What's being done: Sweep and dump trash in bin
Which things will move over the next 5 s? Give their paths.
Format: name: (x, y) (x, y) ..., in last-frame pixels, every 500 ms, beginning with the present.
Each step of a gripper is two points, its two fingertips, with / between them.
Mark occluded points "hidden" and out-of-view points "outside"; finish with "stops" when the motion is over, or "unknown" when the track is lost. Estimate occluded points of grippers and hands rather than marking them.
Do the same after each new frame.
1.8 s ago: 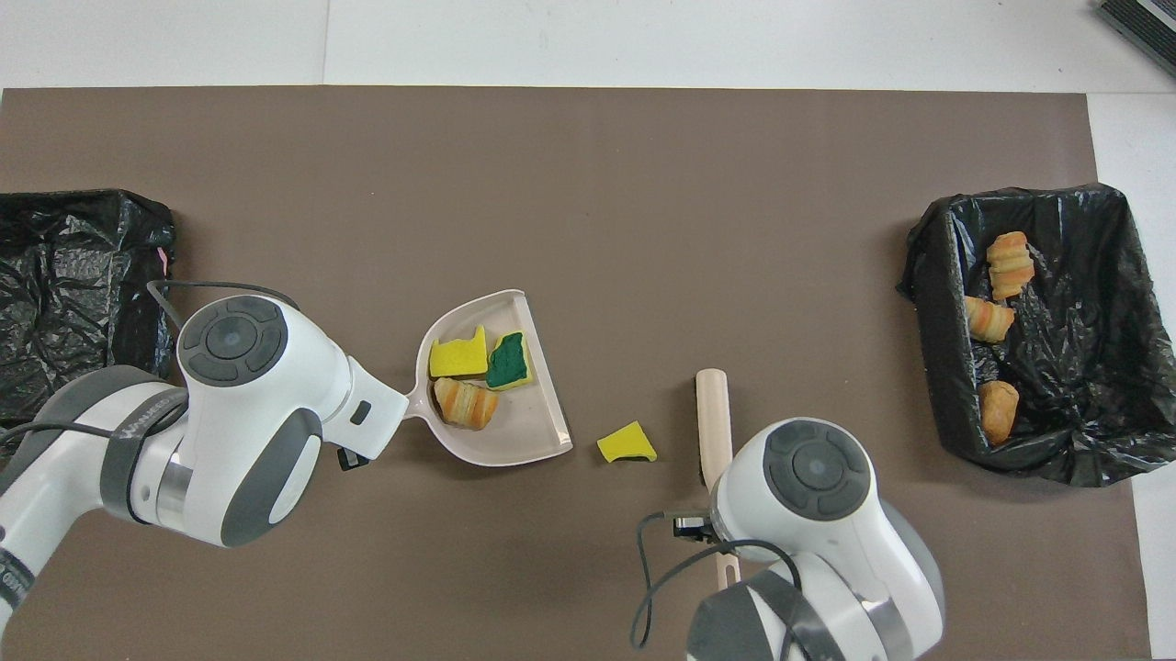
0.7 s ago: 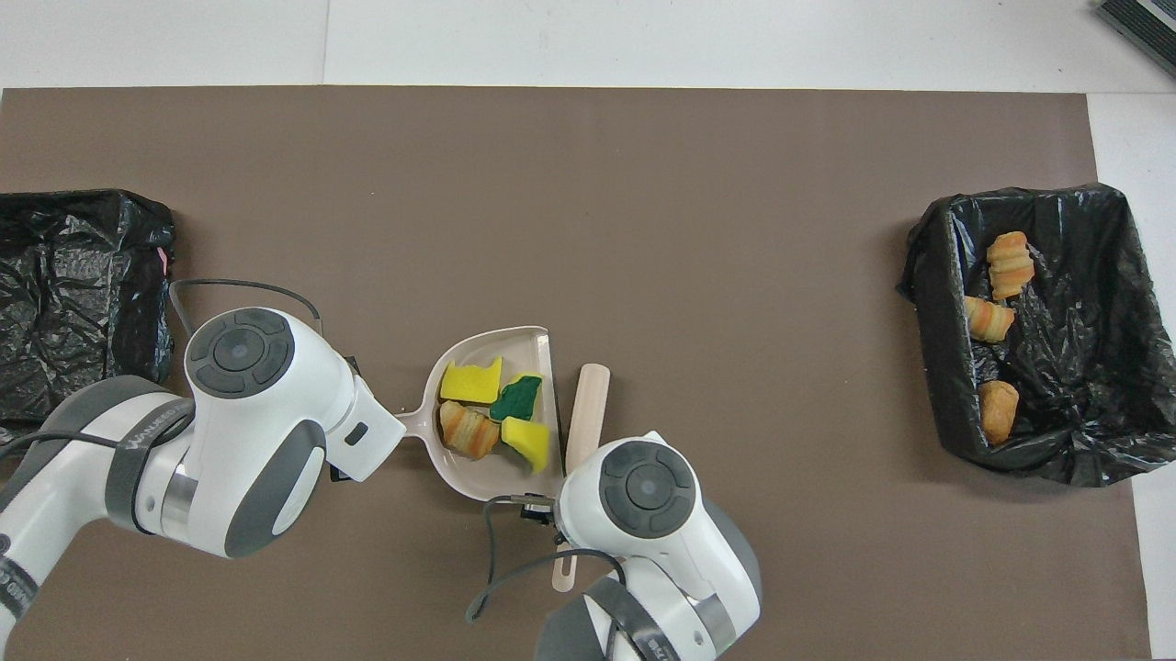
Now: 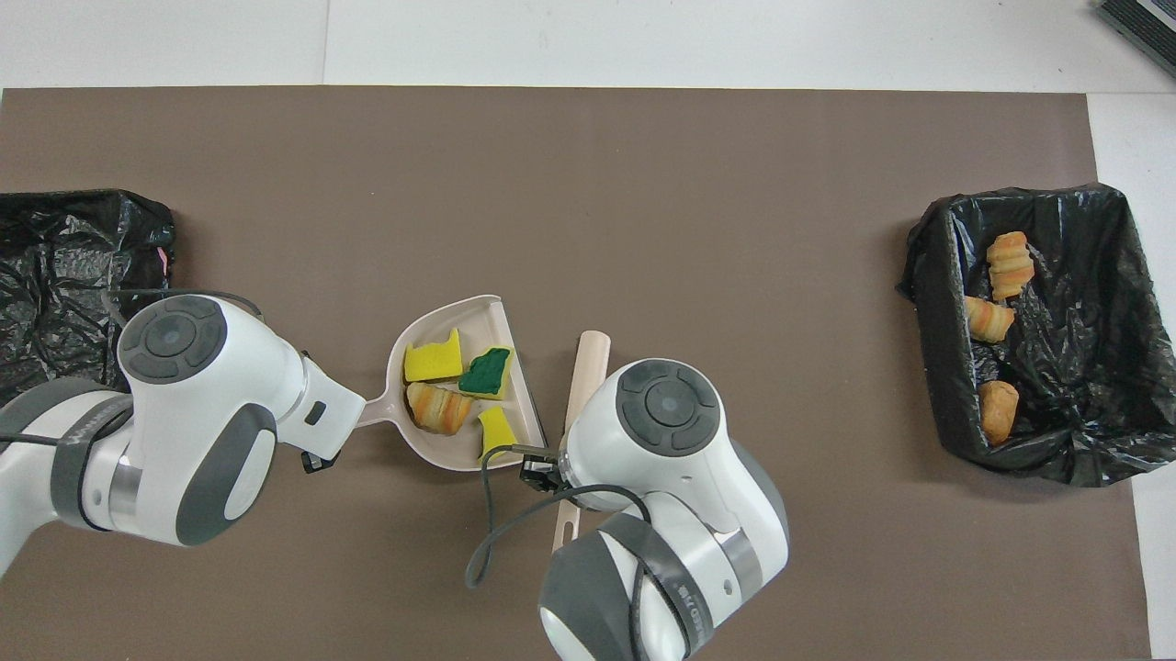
beige dustpan: (447, 387) (391, 323) (269, 236) (79, 221) (0, 279) hidden hidden hidden hidden hidden hidden
beige hand brush: (579, 441) (573, 475) (524, 531) (524, 540) stops
small yellow sponge piece: (496, 432) (448, 358) (335, 264) (135, 233) (22, 281) (11, 364) (27, 366) (44, 366) (65, 362) (66, 370) (70, 373)
large yellow sponge piece: (434, 356) (364, 299) (233, 221) (31, 217) hidden hidden hidden hidden (40, 303) stops
green and yellow sponge piece: (485, 373) (422, 299) (297, 205) (94, 182) hidden hidden hidden (0, 321) hidden hidden hidden
striped croissant piece: (439, 408) (380, 350) (265, 270) (77, 259) hidden hidden hidden (3, 378) (12, 369) (15, 369) (18, 356)
robot's left gripper: (331, 431)/(325, 408) (273, 398)/(262, 377) (158, 344)/(139, 326) outside outside outside outside outside outside outside outside
robot's right gripper: (582, 493)/(562, 489) (584, 525)/(562, 524) (531, 580)/(511, 579) (537, 578)/(498, 579) (598, 519)/(519, 524) (719, 415)/(631, 434) (914, 319)/(822, 337) (1068, 284)/(971, 293) outside/(1073, 312) (1165, 324)/(1062, 325) (1160, 324)/(1058, 325)

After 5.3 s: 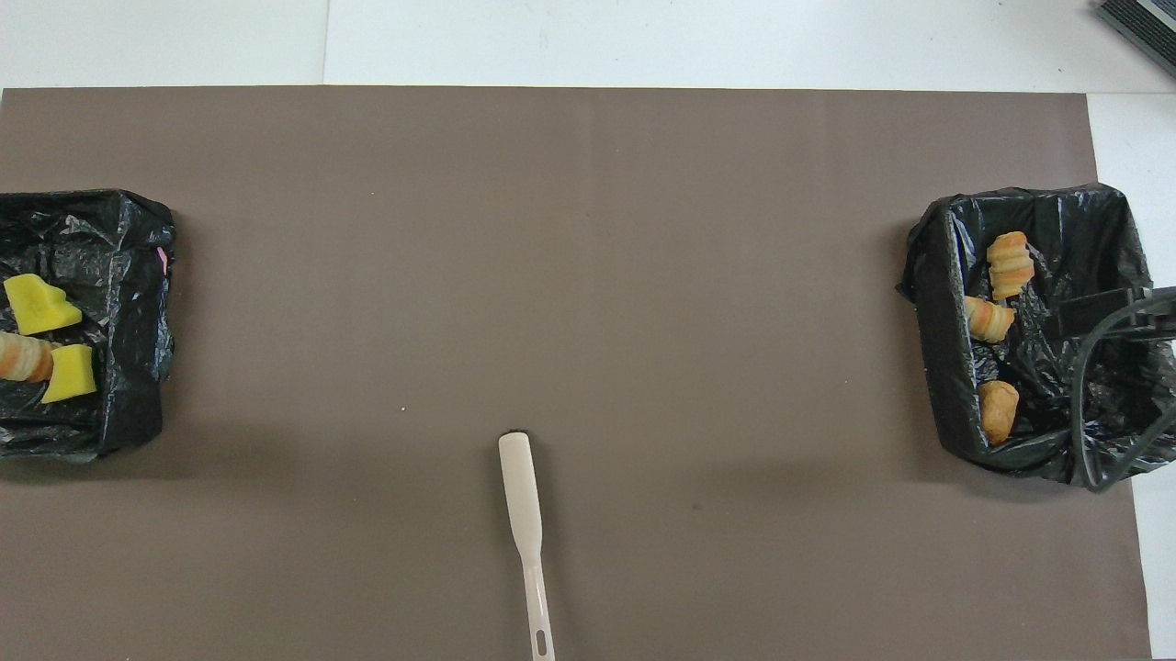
beige dustpan: hidden hidden hidden hidden (182, 165) (400, 181) (524, 217) (554, 257) (559, 270) stops
green and yellow sponge piece: hidden (6, 279) (77, 274) (77, 274) (77, 274) hidden (77, 274) (77, 274) (77, 274) (77, 274) hidden
robot's left gripper: outside outside outside outside (93, 282)/(63, 264) (377, 297)/(349, 291) (530, 316)/(506, 314) (546, 352)/(523, 350) (559, 357)/(525, 354) (517, 314)/(447, 319) (363, 301)/(286, 306)

